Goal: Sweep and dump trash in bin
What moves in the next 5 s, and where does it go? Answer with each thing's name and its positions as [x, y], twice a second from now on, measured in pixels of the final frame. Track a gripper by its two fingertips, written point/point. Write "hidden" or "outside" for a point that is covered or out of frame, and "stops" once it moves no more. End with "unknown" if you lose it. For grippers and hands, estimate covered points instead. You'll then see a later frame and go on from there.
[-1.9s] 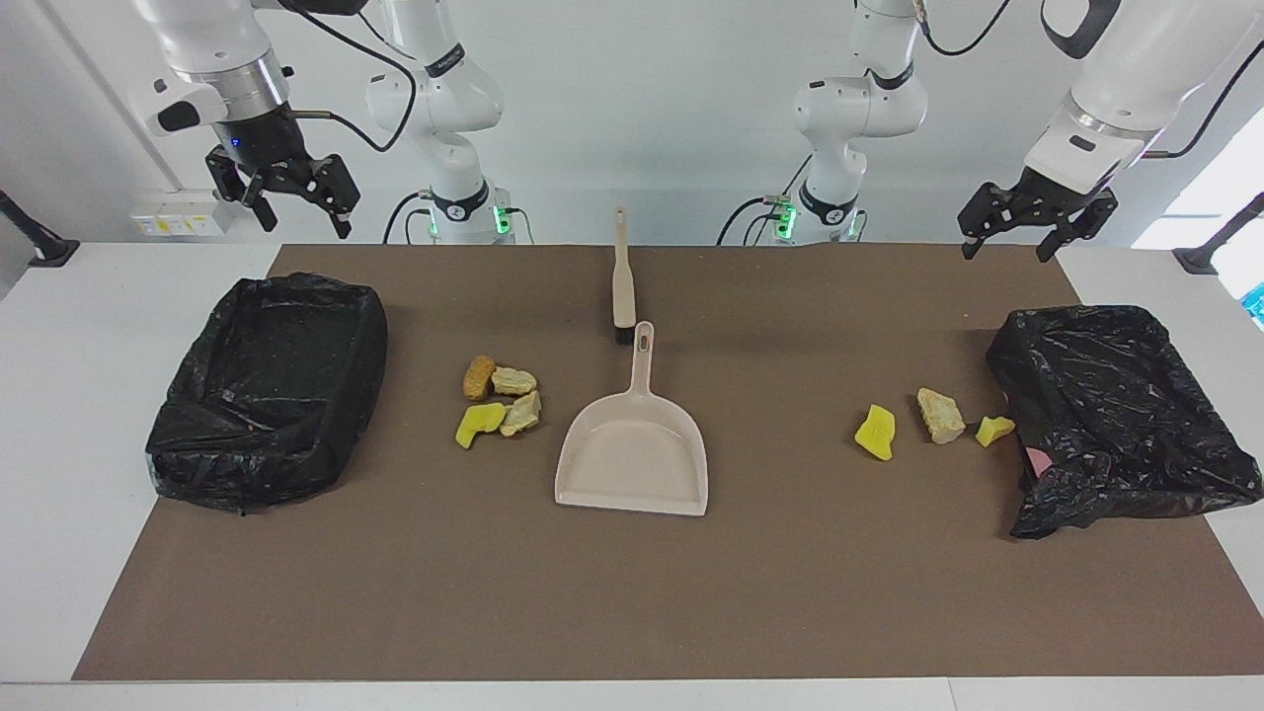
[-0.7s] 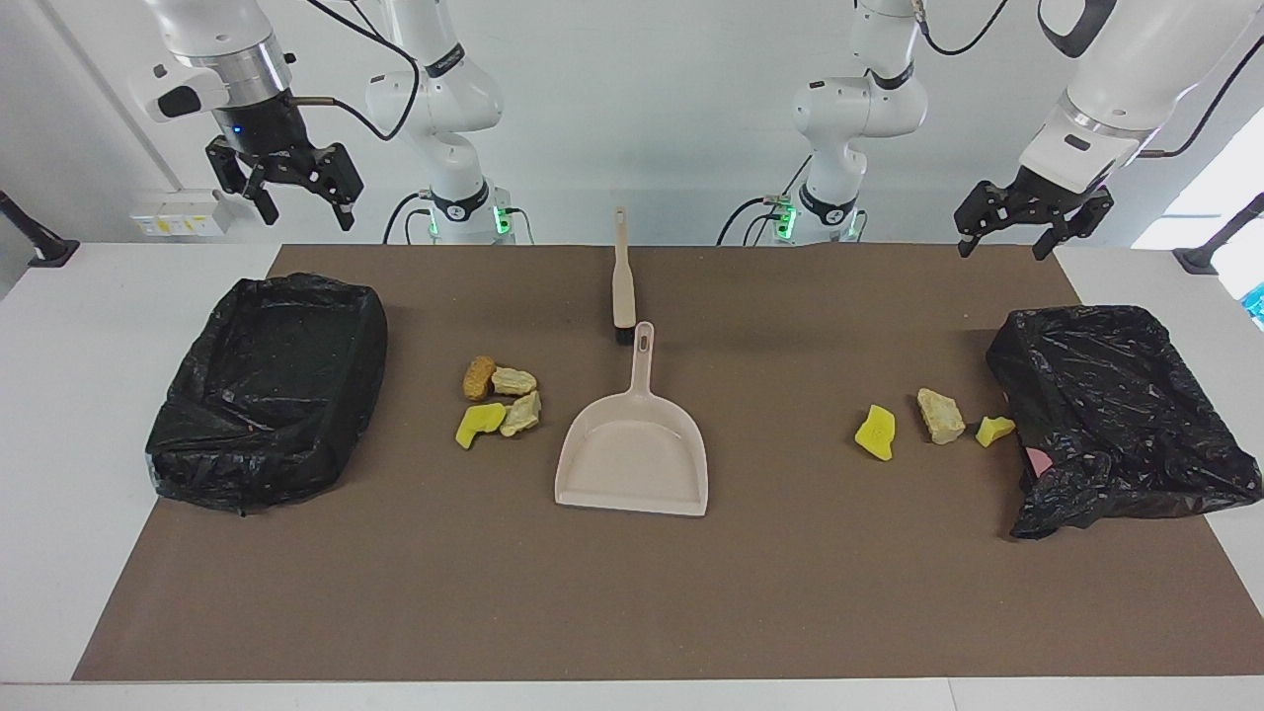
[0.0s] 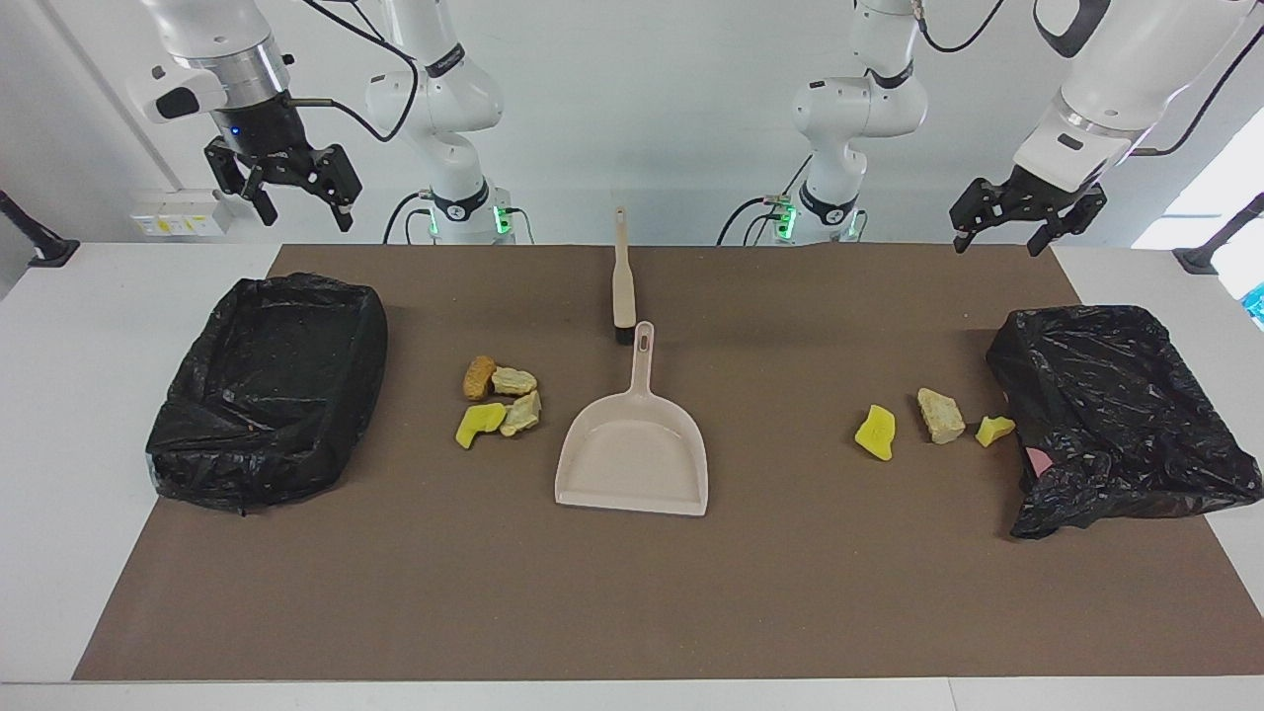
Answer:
beige hand brush: [622, 284] [622, 284] [622, 284] [622, 284] [622, 284] [622, 284] [622, 284] [622, 284] [622, 284] [658, 295] [702, 309]
robot's left gripper: [964, 246]/[1033, 248] [940, 252]/[1006, 256] [854, 275]/[915, 288] [770, 273]/[826, 287] [691, 243]/[744, 255] [619, 250]/[667, 260] [598, 245]/[643, 252] [597, 244]/[638, 247] [616, 252]/[628, 253] [656, 260]/[669, 258] [730, 285]/[743, 280]
robot's right gripper: [274, 221]/[344, 227] [272, 222]/[341, 228] [272, 223]/[341, 230] [274, 224]/[343, 230] [269, 224]/[338, 231] [271, 224]/[340, 231] [272, 225]/[340, 232] [272, 225]/[340, 232] [272, 225]/[340, 231] [272, 224]/[340, 231] [307, 229]/[376, 233]

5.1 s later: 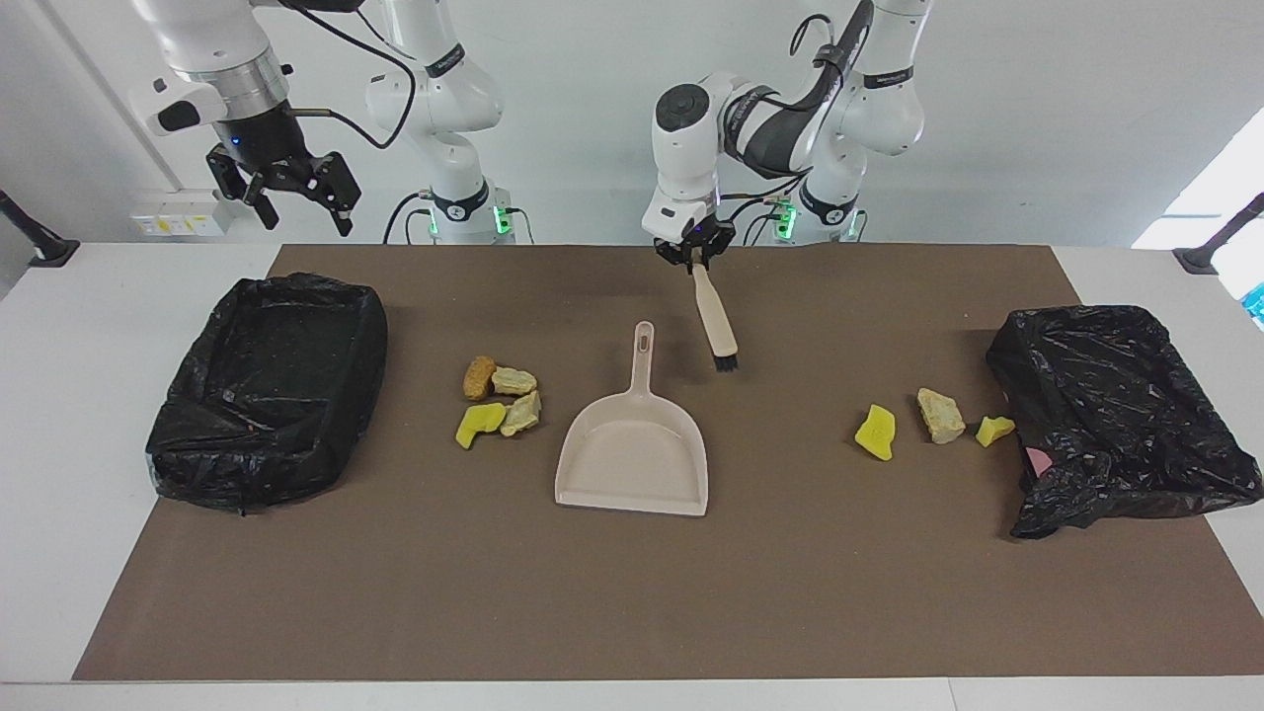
beige hand brush: [711, 312] [893, 357] [972, 373] [1003, 386] [969, 389] [906, 389] [903, 388] [937, 392] [936, 398] [857, 405] [814, 402]
beige dustpan: [632, 440] [632, 440] [632, 440] [632, 440] [630, 435] [620, 416] [600, 370] [614, 344] [645, 355] [665, 367] [670, 371]
yellow and green sponge piece: [875, 431] [875, 431] [875, 431] [875, 431] [868, 432] [842, 436] [829, 438] [829, 438] [829, 438] [806, 451] [776, 451]
large bread chunk: [940, 415] [940, 415] [940, 415] [940, 415] [926, 414] [871, 409] [848, 408] [851, 409] [851, 409] [802, 406] [768, 400]
small yellow sponge piece: [993, 429] [993, 429] [993, 429] [992, 429] [976, 428] [923, 426] [895, 418] [894, 413] [895, 413] [824, 410] [784, 403]
robot's left gripper: [748, 291]/[761, 285] [856, 318]/[869, 310] [958, 327]/[973, 321] [974, 341]/[989, 336] [944, 344]/[959, 343] [865, 341]/[880, 341] [906, 333]/[922, 332] [940, 346]/[955, 344] [887, 361]/[902, 361] [840, 364]/[854, 366] [785, 352]/[799, 355]
robot's right gripper: [340, 234]/[409, 239] [498, 309]/[560, 316] [604, 361]/[659, 369] [619, 360]/[671, 368] [632, 363]/[650, 366] [585, 346]/[604, 340] [498, 291]/[511, 277] [538, 311]/[545, 296] [574, 328]/[582, 315] [591, 335]/[600, 322] [593, 336]/[601, 324]

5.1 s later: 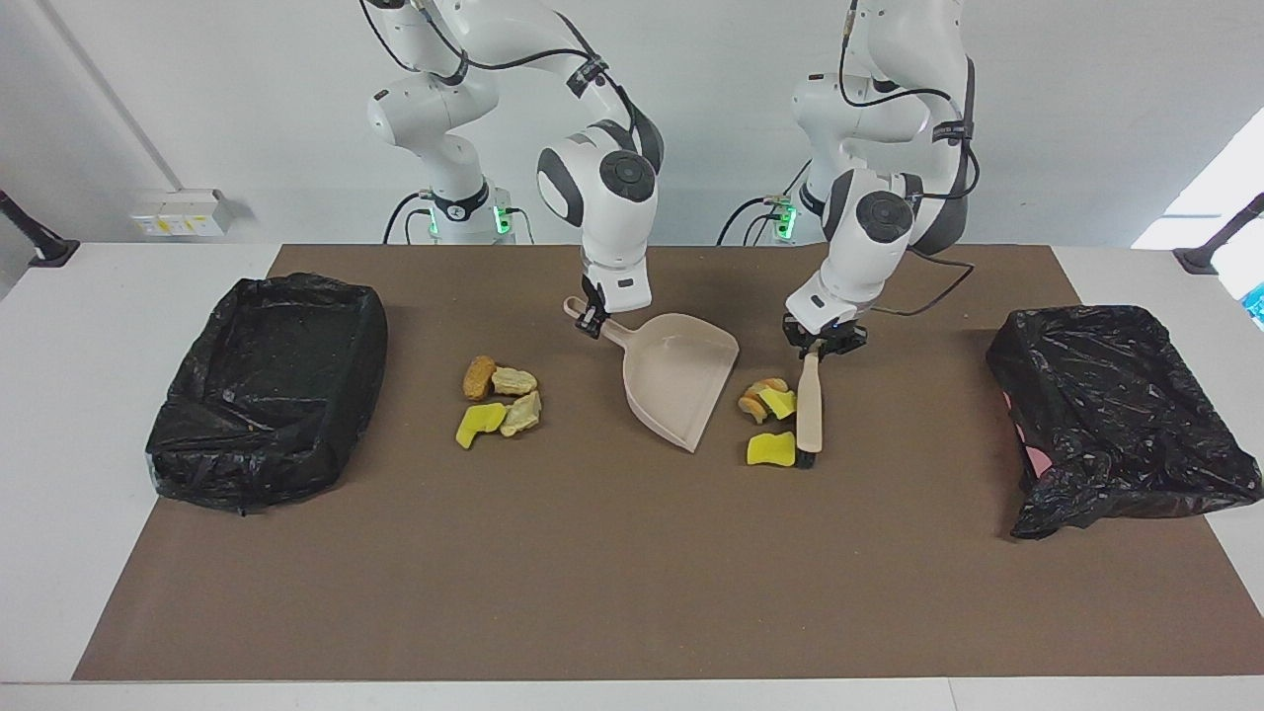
beige hand brush: [808, 401] [753, 379] [704, 352] [747, 375] [776, 401] [754, 394] [719, 370] [687, 339] [708, 336] [757, 333] [759, 325]
beige dustpan: [670, 371] [670, 371] [670, 371] [668, 370] [664, 367] [662, 365] [662, 365] [662, 365] [659, 364] [630, 351] [579, 339]
yellow and green sponge piece: [770, 450] [711, 433] [678, 423] [700, 434] [713, 439] [702, 434] [686, 427] [660, 398] [661, 403] [630, 388] [579, 380]
large bread chunk: [762, 399] [698, 360] [668, 342] [665, 341] [660, 336] [658, 334] [657, 334] [656, 334] [653, 334] [626, 317] [582, 310]
small yellow sponge piece: [778, 401] [729, 372] [674, 363] [674, 363] [670, 360] [668, 357] [667, 357] [662, 351] [663, 360] [638, 347] [592, 340]
robot's left gripper: [772, 348]/[785, 351] [709, 313]/[721, 318] [740, 318]/[753, 322] [772, 326]/[786, 329] [770, 360]/[783, 363] [745, 359]/[758, 364] [741, 325]/[753, 333] [711, 295]/[723, 302] [737, 284]/[751, 290] [740, 283]/[754, 283] [723, 277]/[736, 276]
robot's right gripper: [593, 336]/[601, 324] [593, 336]/[601, 324] [593, 336]/[601, 324] [590, 334]/[599, 321] [583, 331]/[592, 317] [583, 331]/[591, 317] [583, 331]/[591, 317] [583, 331]/[591, 317] [583, 331]/[591, 317] [543, 311]/[552, 297] [412, 286]/[424, 272]

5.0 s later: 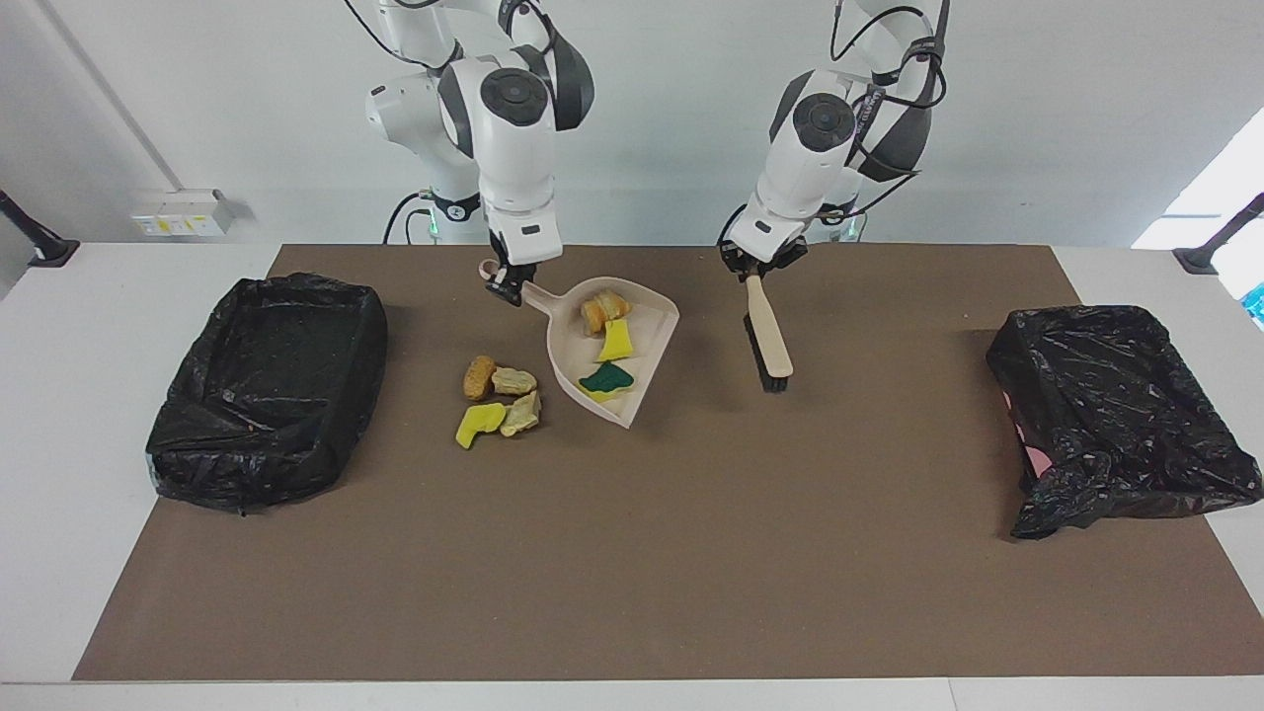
beige hand brush: [764, 326] [694, 308] stops
beige dustpan: [602, 340] [290, 324] [218, 310] [222, 310] [210, 290] [217, 274] [227, 270] [214, 242] [279, 244] [372, 270] [476, 326]
yellow and green sponge piece: [604, 381] [277, 365] [215, 353] [250, 358] [245, 345] [251, 326] [270, 325] [268, 318] [281, 309] [297, 304] [302, 302]
large bread chunk: [602, 310] [330, 312] [266, 306] [316, 322] stops
small yellow sponge piece: [614, 340] [322, 346] [260, 338] [296, 352] [294, 352] [275, 356] stops
robot's left gripper: [727, 277]/[741, 275] [674, 269]/[687, 268] [670, 277]/[685, 276] [676, 299]/[721, 291] [734, 327]/[782, 319] [795, 322]/[851, 322] [858, 303]/[919, 308] [935, 291]/[999, 294] [950, 293]/[1016, 296] stops
robot's right gripper: [427, 289]/[438, 274] [196, 270]/[215, 258] [103, 258]/[119, 244] [118, 275]/[128, 258] [101, 238]/[109, 220] [116, 219]/[124, 202] [143, 229]/[148, 210] [137, 184]/[142, 165] [167, 150]/[175, 132] [267, 179]/[282, 167] [410, 247]/[431, 242]

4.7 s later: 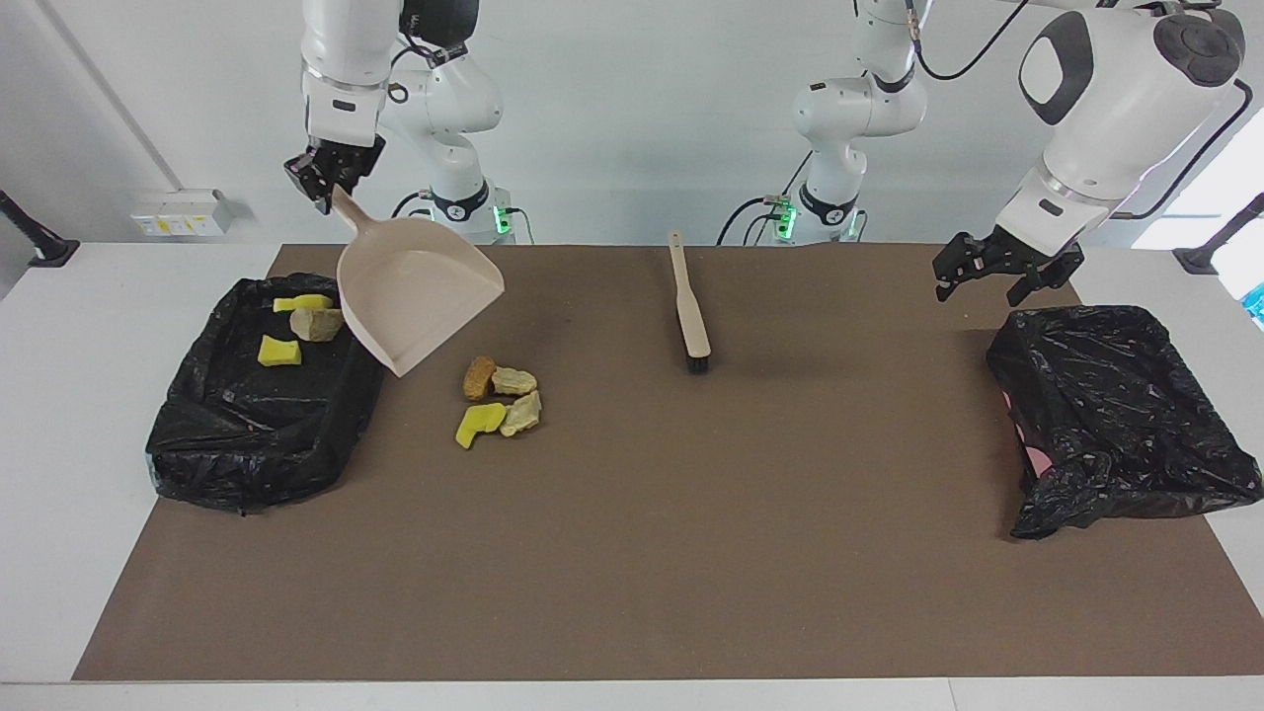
beige hand brush: [689, 310] [689, 310] hidden hidden hidden [689, 310] [689, 310] [689, 310] hidden hidden [560, 333]
beige dustpan: [413, 284] [536, 367] [660, 444] [715, 490] [717, 505] stops
robot's left gripper: [946, 295]/[1012, 299] [948, 294]/[1014, 298] [949, 299]/[1016, 303] [946, 306]/[1014, 311] [929, 312]/[997, 318] [851, 335]/[917, 344] [757, 386]/[817, 390] [691, 399]/[749, 402] [670, 418]/[725, 418] [694, 428]/[714, 428] [710, 432]/[731, 432]
robot's right gripper: [332, 215]/[351, 206] [484, 280]/[505, 277] [645, 351]/[665, 350] [687, 420]/[706, 418] [682, 413]/[725, 409] [666, 317]/[719, 311] [653, 264]/[698, 256] [654, 263]/[696, 255] [671, 263]/[683, 261] [643, 260]/[656, 259] [535, 276]/[551, 278]

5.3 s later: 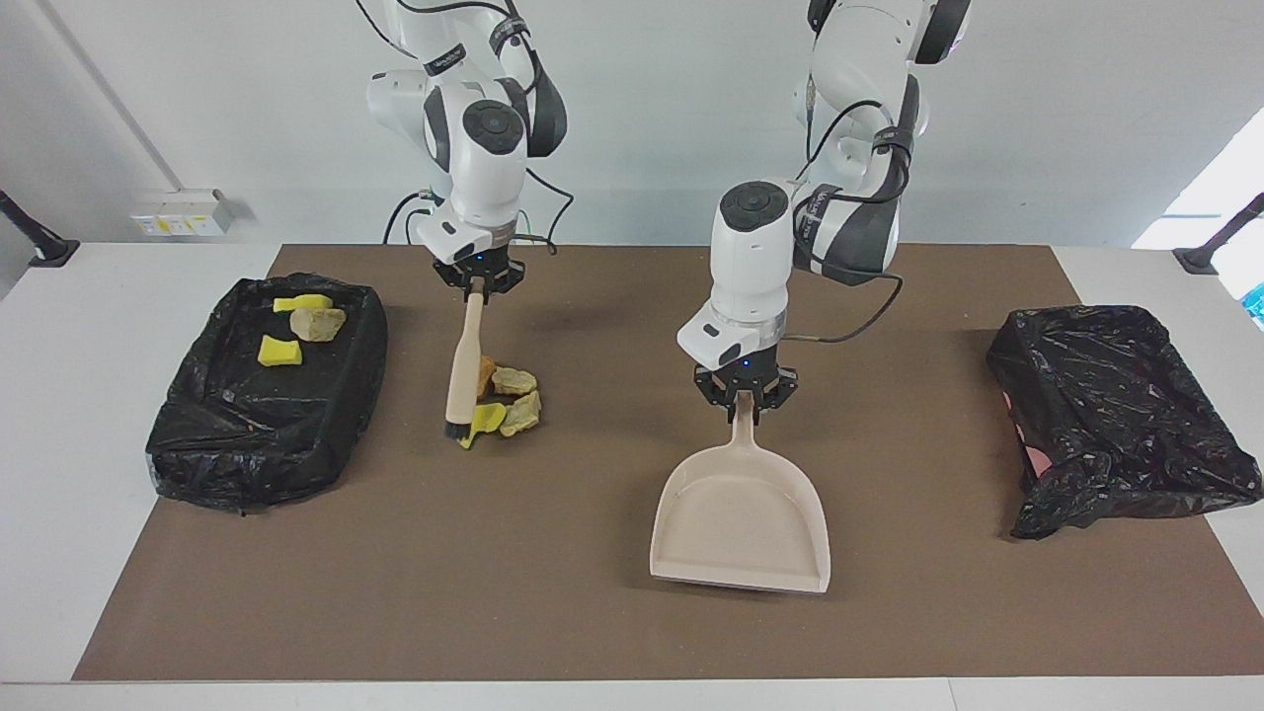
beige hand brush: [466, 363] [449, 372] [477, 372] [526, 369] [583, 361] [651, 337] [659, 324] [606, 331] [578, 343] [606, 345] [637, 300]
beige dustpan: [741, 508] [736, 496] [739, 468] [745, 431] [734, 391] [708, 380] [689, 385] [686, 396] [709, 404] [752, 405] [812, 399]
curved yellow and green sponge piece: [480, 423] [482, 422] [506, 417] [548, 410] [605, 404] [657, 400] [653, 405] [647, 410] [666, 413] [708, 413] [765, 407]
brown bread crust piece: [478, 375] [478, 375] [503, 372] [550, 367] [606, 362] [679, 351] [686, 356] [679, 366] [701, 369] [744, 368] [802, 358]
pale bread piece: [513, 381] [513, 381] [536, 381] [578, 381] [634, 377] [696, 376] [695, 388] [693, 397] [717, 404] [760, 406] [821, 399]
pale bread piece: [521, 413] [521, 413] [541, 413] [578, 412] [634, 409] [677, 423] [662, 429] [663, 438] [687, 445] [727, 449] [788, 446]
robot's left gripper: [734, 419]/[755, 421] [763, 405]/[781, 414] [815, 400]/[832, 413] [816, 376]/[826, 390] [802, 351]/[807, 365] [772, 346]/[776, 360] [756, 363]/[760, 376] [755, 370]/[762, 383] [770, 376]/[777, 390] [827, 378]/[834, 394] [902, 365]/[911, 382]
robot's right gripper: [470, 298]/[485, 301] [420, 309]/[436, 309] [477, 313]/[491, 313] [522, 312]/[536, 312] [582, 316]/[595, 316] [651, 290]/[664, 289] [638, 270]/[652, 268] [574, 257]/[587, 254] [526, 311]/[540, 307] [572, 303]/[585, 300] [631, 239]/[645, 239]

